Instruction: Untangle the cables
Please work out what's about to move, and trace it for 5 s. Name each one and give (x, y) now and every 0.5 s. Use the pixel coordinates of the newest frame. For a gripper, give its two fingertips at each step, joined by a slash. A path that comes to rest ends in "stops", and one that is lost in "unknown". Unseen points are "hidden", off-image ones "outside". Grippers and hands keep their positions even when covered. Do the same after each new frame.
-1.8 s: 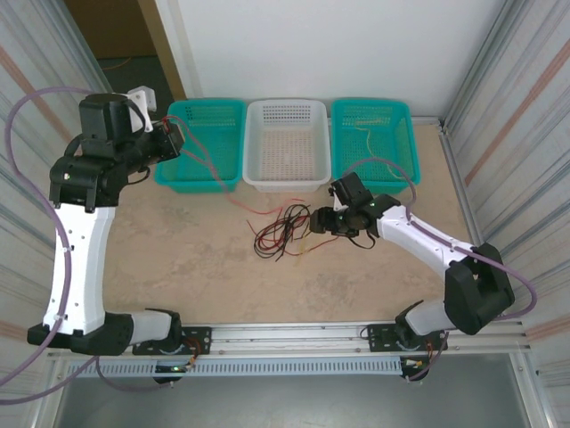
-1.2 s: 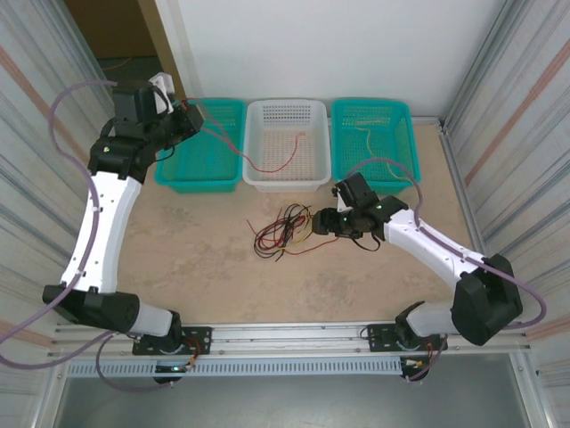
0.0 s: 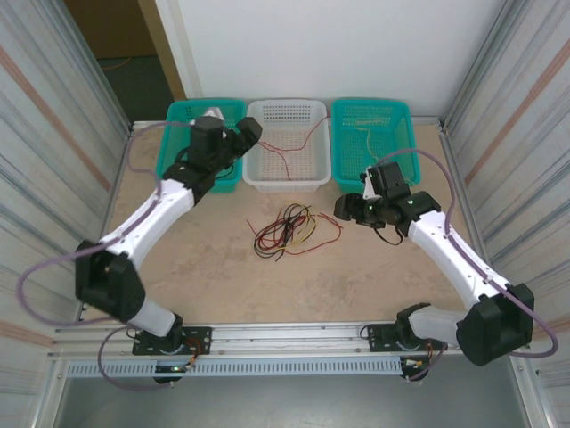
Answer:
yellow cable: (301, 232) (301, 232) (302, 232) (303, 232) (306, 216) (302, 216) (297, 220) (297, 221) (297, 221) (308, 207) (322, 190)
robot's left gripper: (239, 144)/(257, 127) (221, 176)/(231, 172) (227, 203)/(234, 200) (231, 200)/(240, 197) (262, 190)/(277, 187) (268, 183)/(284, 179) (260, 179)/(273, 171) (266, 184)/(275, 176) (271, 188)/(277, 182) (274, 187)/(275, 186) (264, 189)/(264, 188)
robot's right gripper: (338, 210)/(355, 215) (315, 226)/(328, 228) (312, 217)/(320, 219) (319, 217)/(319, 218) (328, 199)/(329, 199) (312, 202)/(312, 202) (311, 205)/(311, 205) (309, 206)/(309, 206) (309, 205)/(309, 205) (310, 205)/(310, 204) (348, 175)/(348, 175)

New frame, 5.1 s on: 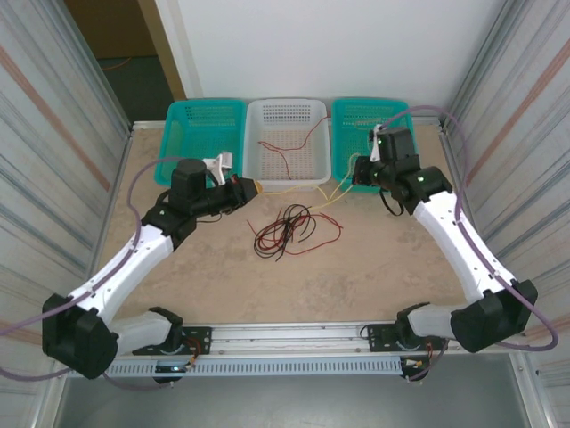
yellow cable: (322, 190) (340, 172) (359, 154) (366, 148) (363, 150) stops
black cable: (286, 226) (286, 226) (286, 226) (286, 226) (286, 226) (286, 226) (286, 226) (286, 225) (284, 222) (281, 219) (280, 213)
robot's left gripper: (261, 189)/(261, 188) (259, 205)/(259, 205) (268, 214)/(277, 210) (257, 212)/(267, 208) (251, 216)/(264, 210) (248, 209)/(263, 203) (236, 218)/(253, 212) (227, 223)/(243, 217) (222, 231)/(236, 223) (230, 219)/(243, 213) (255, 189)/(269, 187)
robot's right gripper: (359, 167)/(359, 167) (382, 148)/(383, 149) (390, 119)/(390, 119) (397, 137)/(398, 137) (397, 127)/(412, 136) (371, 123)/(387, 129) (308, 198)/(326, 196) (301, 216)/(318, 215) (301, 208)/(310, 208) (290, 199)/(291, 199) (287, 164)/(287, 164)

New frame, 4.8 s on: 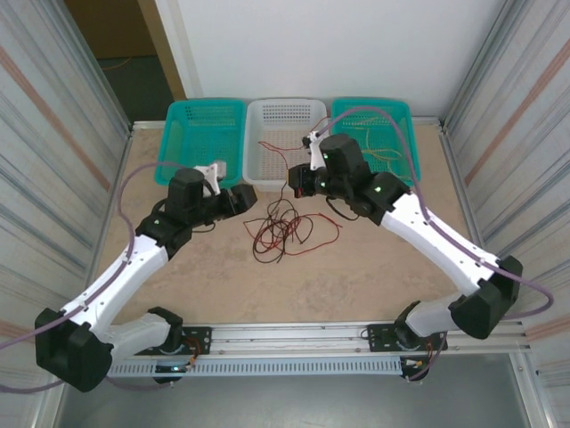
black cable: (281, 218) (279, 207) (278, 197) (277, 187) (276, 178) (248, 160) (215, 140) (199, 131) (203, 136) (213, 147) (211, 149)
robot's left gripper: (244, 199)/(258, 194) (260, 192)/(274, 191) (266, 195)/(278, 195) (264, 179)/(278, 185) (274, 178)/(274, 178) (263, 155)/(264, 155) (229, 136)/(230, 136) (179, 113)/(180, 113) (172, 81)/(172, 81) (190, 129)/(204, 112) (206, 177)/(221, 169)
robot's right gripper: (289, 175)/(289, 175) (287, 155)/(288, 155) (289, 143)/(290, 143) (288, 143)/(289, 143) (290, 145)/(300, 144) (285, 186)/(307, 188) (286, 206)/(306, 210) (291, 217)/(308, 221) (286, 220)/(304, 222) stops

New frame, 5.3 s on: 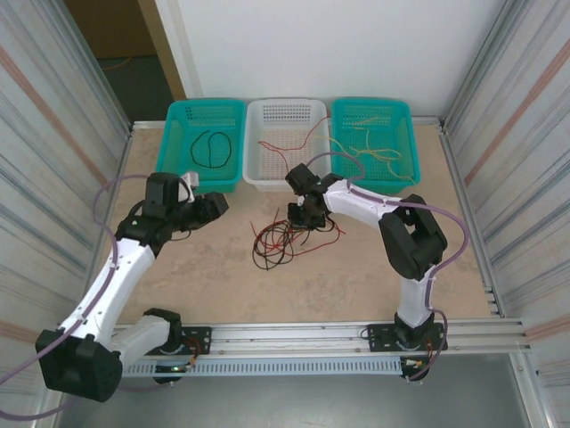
black cable: (281, 240) (278, 226) (275, 211) (276, 190) (274, 195) (259, 174) (256, 162) (272, 143) (279, 141) (280, 144) (283, 146)
robot's left gripper: (217, 211)/(228, 204) (242, 205)/(255, 201) (267, 180)/(284, 185) (282, 182)/(294, 187) (294, 185)/(294, 185) (282, 161)/(282, 160) (276, 150)/(277, 149) (259, 158)/(270, 153) (292, 179)/(303, 188) (297, 195)/(297, 195) (281, 178)/(293, 187)
robot's right gripper: (294, 227)/(298, 228) (287, 216)/(288, 216) (285, 159)/(285, 159) (305, 130)/(306, 130) (320, 127)/(321, 127) (288, 176)/(304, 180) (269, 192)/(275, 192) (284, 171)/(284, 171) (293, 157)/(293, 158) stops

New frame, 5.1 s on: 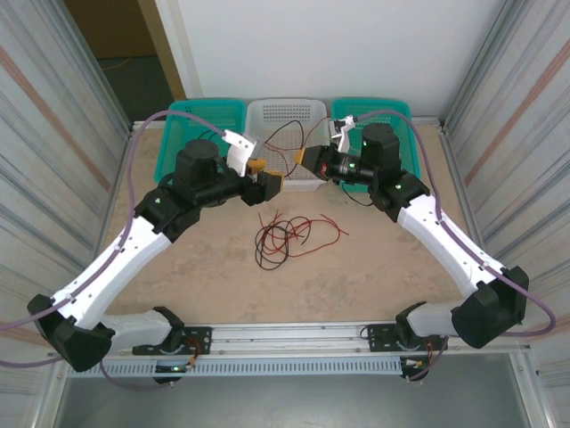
black cable: (283, 147) (284, 150) (281, 163) (263, 170) (231, 164) (208, 158) stops
red cable: (291, 229) (291, 229) (291, 229) (291, 229) (291, 229) (291, 229) (291, 229) (291, 228) (286, 219) (281, 210) (277, 210)
robot's left gripper: (268, 165)/(284, 177) (284, 177)/(291, 183) (292, 182)/(292, 182) (254, 152)/(254, 152) (197, 120)/(214, 117) (215, 147)/(233, 142) (246, 202)/(260, 202) (244, 208)/(258, 207) (247, 205)/(262, 204) (267, 205)/(283, 206) (270, 201)/(285, 202)
robot's right gripper: (296, 157)/(296, 157) (294, 159)/(294, 159) (293, 160)/(294, 160) (321, 152)/(331, 162) (324, 166)/(334, 175) (314, 196)/(330, 202) (305, 221)/(317, 225) (302, 228)/(304, 228) (292, 204)/(292, 204) (295, 191)/(295, 191) (288, 185)/(289, 185)

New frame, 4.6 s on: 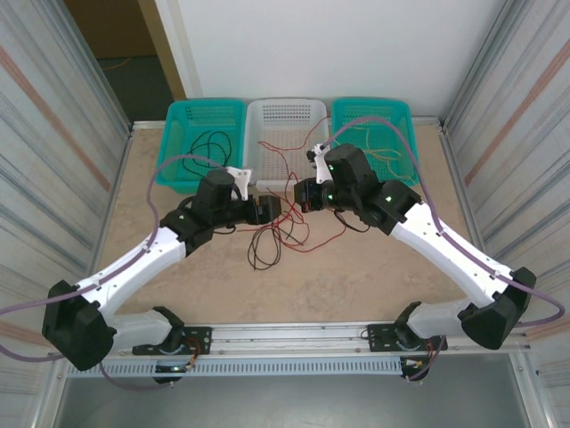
red cable: (281, 210) (276, 210) (271, 211) (266, 214) (260, 221) (262, 226) (263, 232) (266, 214) (277, 173) (287, 153) (287, 152)
robot's left gripper: (267, 205)/(283, 206) (270, 201)/(285, 202) (266, 196)/(282, 197) (251, 181)/(266, 181) (236, 178)/(251, 171) (261, 210)/(270, 195) (268, 199)/(272, 183) (256, 200)/(260, 189) (223, 213)/(231, 202) (221, 231)/(233, 217) (229, 236)/(240, 224)
robot's right gripper: (295, 191)/(295, 191) (288, 185)/(289, 185) (284, 187)/(284, 187) (274, 199)/(274, 199) (279, 202)/(280, 202) (281, 200)/(281, 200) (267, 217)/(267, 217) (271, 218)/(272, 217) (283, 129)/(283, 129) (286, 133)/(301, 134) (313, 217)/(330, 217)

